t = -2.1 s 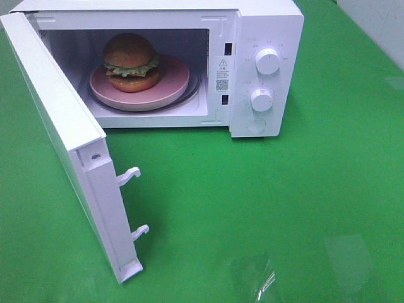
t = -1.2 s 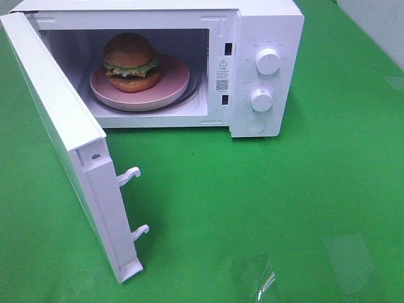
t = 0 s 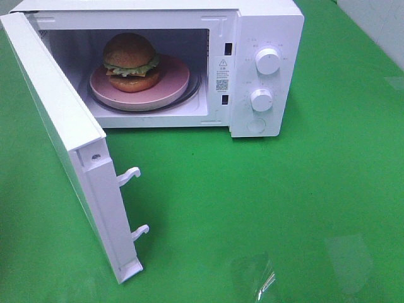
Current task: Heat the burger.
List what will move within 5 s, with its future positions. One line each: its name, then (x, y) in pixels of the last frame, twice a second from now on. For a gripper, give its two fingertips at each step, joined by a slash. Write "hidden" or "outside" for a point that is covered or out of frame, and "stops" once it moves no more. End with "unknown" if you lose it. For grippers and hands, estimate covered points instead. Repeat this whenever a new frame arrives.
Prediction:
white microwave door: (68, 136) (68, 136) (68, 136) (74, 133) (103, 118) (122, 101) (124, 93) (127, 85) (128, 78) stops
left gripper: outside outside outside (24, 96)/(27, 102) (68, 99)/(71, 105) (104, 85)/(107, 90) (132, 72)/(136, 77) (161, 59)/(164, 64) (187, 47)/(191, 52) (186, 71)/(190, 76) (175, 102)/(179, 106)

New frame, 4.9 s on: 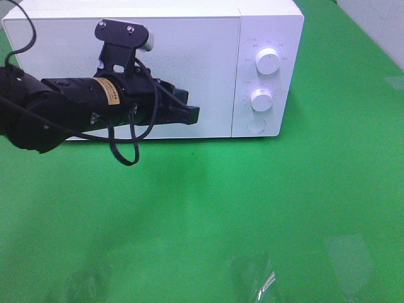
left gripper: (184, 94)/(187, 98) (140, 134)/(146, 138) (60, 135)/(68, 139) outside outside outside outside outside outside outside outside

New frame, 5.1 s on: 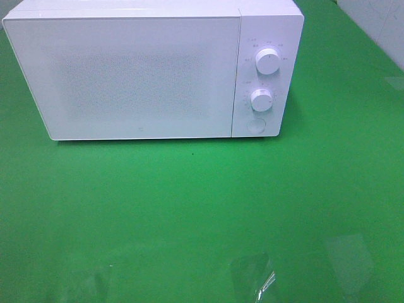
right gripper: outside outside outside (384, 56)/(401, 54) (356, 59)/(393, 57) (331, 68)/(381, 70) (301, 92)/(352, 97) (273, 100)/(322, 104) (252, 99)/(299, 101) (243, 97)/(290, 99) (241, 96)/(286, 98)

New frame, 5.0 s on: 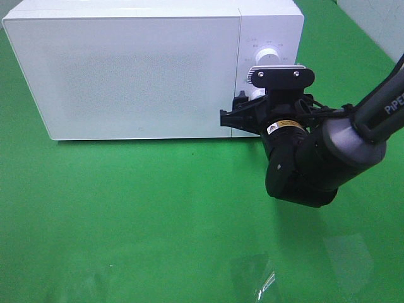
right gripper: (241, 96)/(286, 98) (242, 100)/(281, 100) (251, 98)/(272, 101) (254, 95)/(270, 106) (259, 91)/(263, 110) (261, 90)/(261, 110) (260, 90)/(262, 110) (244, 81)/(246, 104) (241, 80)/(245, 98) (222, 101)/(227, 114) (245, 111)/(250, 146)

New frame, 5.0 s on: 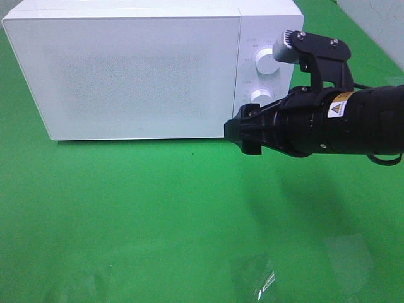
right gripper: (245, 111)/(250, 146) (284, 139)/(301, 186) (339, 161)/(366, 218) outside outside outside outside outside outside outside outside

